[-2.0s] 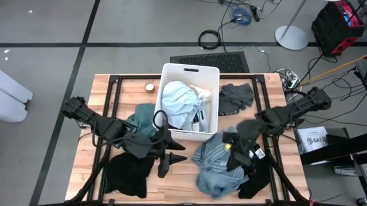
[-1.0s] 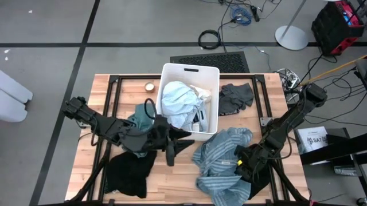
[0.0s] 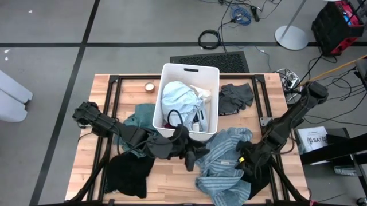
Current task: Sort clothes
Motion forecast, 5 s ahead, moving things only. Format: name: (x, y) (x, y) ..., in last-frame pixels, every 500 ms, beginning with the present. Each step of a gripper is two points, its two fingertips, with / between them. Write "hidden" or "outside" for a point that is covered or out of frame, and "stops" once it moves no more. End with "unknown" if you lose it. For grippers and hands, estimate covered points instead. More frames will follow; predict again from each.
blue striped shirt: (224, 165) (223, 169) (220, 170) (220, 168) (220, 168) (219, 168) (219, 168) (218, 168) (210, 164) (202, 161) (198, 161)
robot's left gripper: (206, 145)/(210, 151) (207, 149)/(209, 156) (207, 153)/(209, 161) (207, 152)/(209, 160) (207, 152)/(209, 160) (206, 153)/(209, 161) (204, 155)/(206, 164) (203, 154)/(206, 162) (204, 154)/(206, 162) (210, 140)/(213, 146) (211, 138)/(215, 143)
robot's right gripper: (236, 169)/(237, 163) (228, 177)/(229, 174) (216, 159)/(216, 159) (217, 166)/(216, 165) (220, 168)/(222, 166) (231, 148)/(235, 148) (238, 153)/(242, 153) (231, 156)/(232, 156) (227, 146)/(227, 146) (231, 133)/(231, 133) (222, 140)/(222, 140)

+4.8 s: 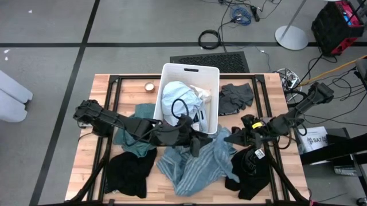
blue striped shirt: (198, 161) (198, 162) (196, 162) (194, 162) (191, 162) (187, 160) (187, 160) (187, 161) (191, 155) (198, 134) (199, 116)
robot's left gripper: (208, 136)/(212, 141) (215, 144)/(219, 149) (217, 146)/(217, 147) (212, 158)/(212, 158) (183, 162)/(183, 162) (182, 147)/(182, 147) (182, 147)/(182, 147) (182, 147)/(182, 147) (182, 143)/(181, 144) (162, 132)/(161, 133) (165, 87)/(165, 88)
robot's right gripper: (224, 139)/(224, 139) (220, 139)/(220, 139) (220, 139)/(220, 139) (225, 154)/(221, 149) (233, 172)/(226, 164) (218, 176)/(213, 166) (204, 170)/(203, 160) (201, 173)/(201, 172) (210, 166)/(210, 166) (236, 115)/(236, 115) (233, 79)/(233, 79)

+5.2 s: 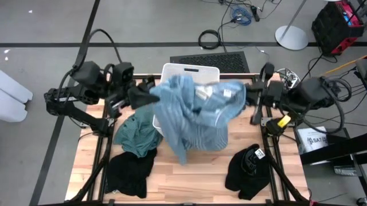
blue striped shirt: (199, 112) (198, 150) (209, 172) (208, 169) (208, 170) (206, 171) (204, 171) (203, 171) (201, 171) (200, 171) (195, 172)
robot's left gripper: (161, 98)/(160, 99) (160, 151)/(160, 151) (173, 190)/(173, 190) (176, 161)/(176, 162) (172, 161)/(172, 161) (170, 174)/(170, 174) (170, 177)/(173, 182) (175, 163)/(178, 168) (177, 156)/(180, 161) stops
robot's right gripper: (233, 89)/(233, 89) (241, 139)/(241, 139) (250, 185)/(250, 185) (243, 157)/(243, 157) (232, 161)/(232, 161) (236, 179)/(236, 179) (238, 188)/(237, 181) (238, 188)/(233, 178) (228, 184)/(226, 178) (230, 179)/(230, 179) (218, 174)/(218, 174)

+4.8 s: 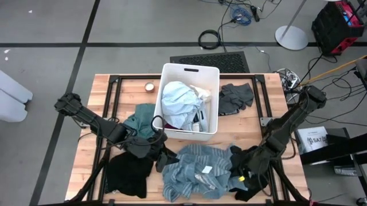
blue striped shirt: (199, 172) (190, 172) (182, 171) (180, 171) stops
robot's left gripper: (177, 156)/(179, 161) (174, 158)/(176, 164) (162, 163)/(165, 168) (160, 159)/(164, 165) (160, 159)/(163, 165) (162, 159)/(166, 164) (169, 159)/(174, 164) (173, 153)/(177, 159) (170, 153)/(174, 159) (166, 150)/(175, 160) (165, 153)/(174, 163)
robot's right gripper: (227, 176)/(227, 176) (202, 171)/(202, 171) (183, 173)/(183, 173) (176, 175)/(176, 175) (175, 182)/(175, 174) (184, 175)/(184, 166) (195, 169)/(194, 158) (199, 165)/(199, 154) stops

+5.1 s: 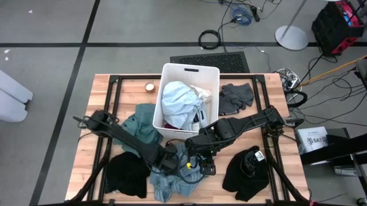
blue striped shirt: (179, 172) (189, 179) (184, 172) (182, 167) (188, 159) (196, 141) (193, 125) (190, 109) (188, 96) (188, 100) (188, 103)
robot's left gripper: (165, 154)/(174, 164) (173, 162)/(181, 171) (174, 161)/(175, 162) (178, 156)/(179, 157) (183, 149)/(184, 150) (185, 118)/(185, 118) (174, 78)/(175, 78) (178, 78)/(180, 78) (184, 89)/(185, 90) (186, 99)/(187, 102) (184, 90)/(187, 97)
robot's right gripper: (201, 165)/(201, 153) (206, 167)/(206, 156) (211, 171)/(211, 159) (216, 156)/(217, 144) (225, 144)/(227, 132) (230, 146)/(232, 134) (235, 151)/(237, 139) stops

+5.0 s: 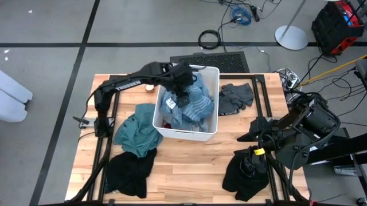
blue striped shirt: (188, 103) (188, 103) (189, 104) (189, 104) (189, 103) (189, 99) (188, 97) (187, 95) (183, 94) stops
white plastic laundry bin: (186, 101) (186, 101) (186, 101) (186, 101) (187, 100) (188, 97) (187, 94) (185, 93) (181, 92) stops
robot's left gripper: (184, 90)/(187, 97) (180, 83)/(183, 91) (165, 100)/(168, 109) (160, 119)/(164, 131) (153, 138)/(158, 148) (148, 146)/(153, 156) (148, 144)/(154, 153) (151, 145)/(157, 154) (150, 146)/(156, 155) (144, 137)/(149, 145) (142, 134)/(148, 140)
robot's right gripper: (235, 152)/(238, 140) (235, 152)/(237, 140) (227, 155)/(229, 144) (215, 156)/(215, 155) (205, 137)/(205, 137) (205, 125)/(205, 125) (198, 142)/(198, 142) (180, 135)/(180, 135) (178, 146)/(178, 146) (208, 147)/(208, 147) (224, 147)/(224, 147)

